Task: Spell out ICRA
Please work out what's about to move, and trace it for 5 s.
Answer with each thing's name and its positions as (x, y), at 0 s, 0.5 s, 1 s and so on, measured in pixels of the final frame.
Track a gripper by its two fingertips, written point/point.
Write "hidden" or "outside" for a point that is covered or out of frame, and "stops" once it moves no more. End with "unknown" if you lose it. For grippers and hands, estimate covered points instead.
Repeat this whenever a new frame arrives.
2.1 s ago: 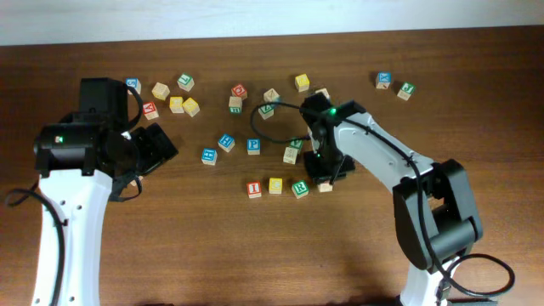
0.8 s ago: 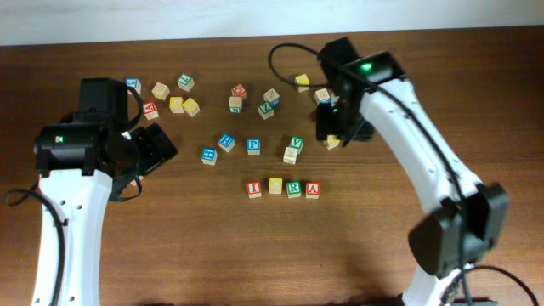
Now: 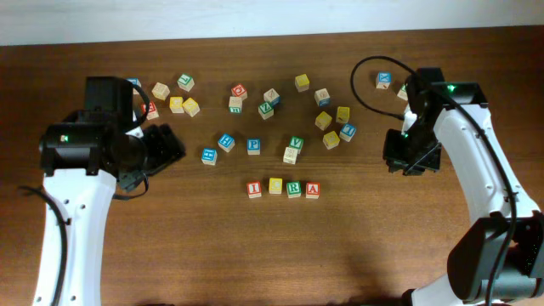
red letter I block: (254, 190) (254, 190) (257, 189) (263, 189) stops
robot's left gripper: (146, 175)/(182, 151) (226, 187)/(226, 187) (242, 195)/(242, 195) (259, 195)/(259, 195) (239, 174)/(239, 174) (279, 162)/(279, 162) (282, 173)/(282, 173) (282, 177)/(282, 177) (281, 178)/(281, 178) (256, 165)/(256, 165) (268, 177)/(268, 177)
robot's right gripper: (391, 169)/(398, 171) (346, 188)/(346, 188) (323, 192)/(323, 192) (313, 189)/(313, 189) (339, 187)/(341, 188) (351, 187)/(353, 188) stops

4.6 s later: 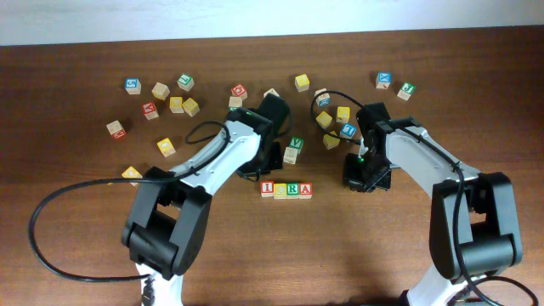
robot's left gripper: (263, 171)/(263, 171) (268, 178)/(268, 178) (268, 179)/(268, 179) (246, 163)/(246, 163) (254, 196)/(254, 196) (257, 199)/(257, 199) (257, 199)/(257, 199) (253, 200)/(253, 200) (206, 155)/(213, 153) (177, 162)/(223, 151) (177, 162)/(223, 151)
robot's right gripper: (352, 188)/(353, 189) (352, 188)/(352, 188) (352, 188)/(352, 188) (349, 188)/(350, 188) (324, 188)/(324, 188) (315, 187)/(315, 187) (313, 186)/(313, 186) (315, 187)/(319, 188) (350, 174)/(393, 183) (392, 238)/(439, 247) (391, 190)/(436, 194)

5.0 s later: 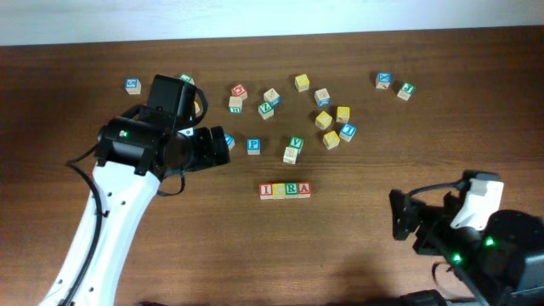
robot's left gripper: (177, 162)/(223, 151) (177, 162)/(223, 150) (177, 162)/(223, 150) (177, 162)/(223, 150) (177, 162)/(223, 150) (176, 162)/(222, 150) (132, 188)/(186, 175) (135, 204)/(188, 208) (142, 202)/(192, 207) (135, 197)/(185, 199) (138, 194)/(184, 193)
robot's right gripper: (391, 190)/(436, 194) (371, 189)/(413, 182) (372, 187)/(415, 180) (376, 186)/(419, 181) stops

